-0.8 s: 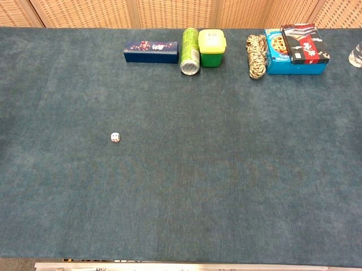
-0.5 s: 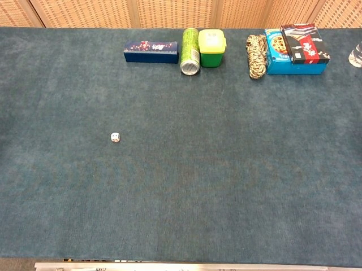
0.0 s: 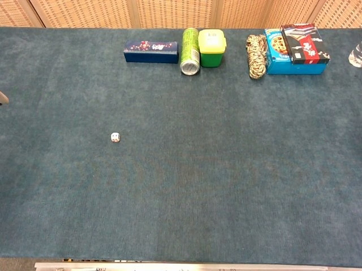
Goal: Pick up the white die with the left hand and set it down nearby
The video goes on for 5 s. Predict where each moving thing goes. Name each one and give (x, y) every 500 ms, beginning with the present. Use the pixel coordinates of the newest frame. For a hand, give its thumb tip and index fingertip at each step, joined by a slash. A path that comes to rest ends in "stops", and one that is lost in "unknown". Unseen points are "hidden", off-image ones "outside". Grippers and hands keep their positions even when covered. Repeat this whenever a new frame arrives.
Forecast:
white die: (115, 137) (115, 137) (115, 137) (115, 137) (115, 137) (115, 136) (114, 133) (114, 130) (115, 127) stops
left robot hand: (0, 107)/(8, 102) (23, 128)/(57, 134) (56, 132)/(82, 141) (85, 134)/(105, 146) (96, 132)/(115, 143) (96, 130)/(115, 141) (94, 126)/(112, 137) (93, 121)/(111, 133) (97, 116)/(115, 126) (101, 117)/(120, 128) (106, 118)/(125, 126)

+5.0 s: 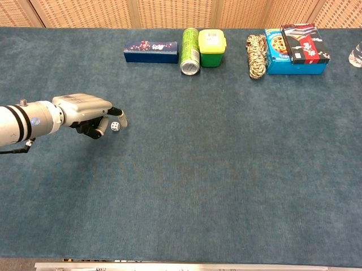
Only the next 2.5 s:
white die: (115, 126) (115, 126) (111, 125) (108, 125) stops
left robot hand: (106, 118)/(125, 126) (101, 119)/(120, 127) (97, 117)/(115, 125) (91, 114)/(109, 123) (73, 104)/(97, 106) (53, 91)/(84, 85)

